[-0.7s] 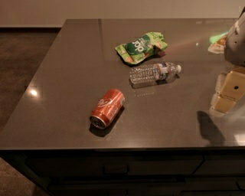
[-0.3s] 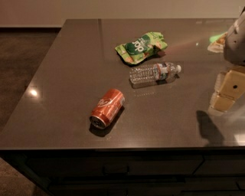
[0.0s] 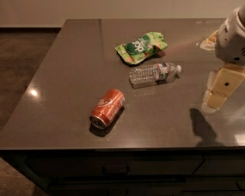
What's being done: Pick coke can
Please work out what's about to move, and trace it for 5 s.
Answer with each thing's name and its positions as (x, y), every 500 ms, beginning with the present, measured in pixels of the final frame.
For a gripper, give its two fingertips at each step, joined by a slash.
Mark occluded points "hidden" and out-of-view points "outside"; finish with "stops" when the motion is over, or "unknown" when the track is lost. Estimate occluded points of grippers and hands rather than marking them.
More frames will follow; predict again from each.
red coke can: (108, 109) (108, 109) (108, 109) (108, 109) (108, 109) (108, 109) (108, 109) (108, 109) (108, 111) (109, 107) (111, 96)
robot gripper: (201, 47)/(207, 111) (169, 48)/(185, 107) (147, 53)/(171, 108) (129, 60)/(161, 111) (112, 67)/(152, 114) (103, 77)/(147, 119) (95, 87)/(141, 125) (94, 93)/(134, 125) (100, 101)/(120, 120) (103, 98)/(118, 115) (106, 86)/(121, 105)

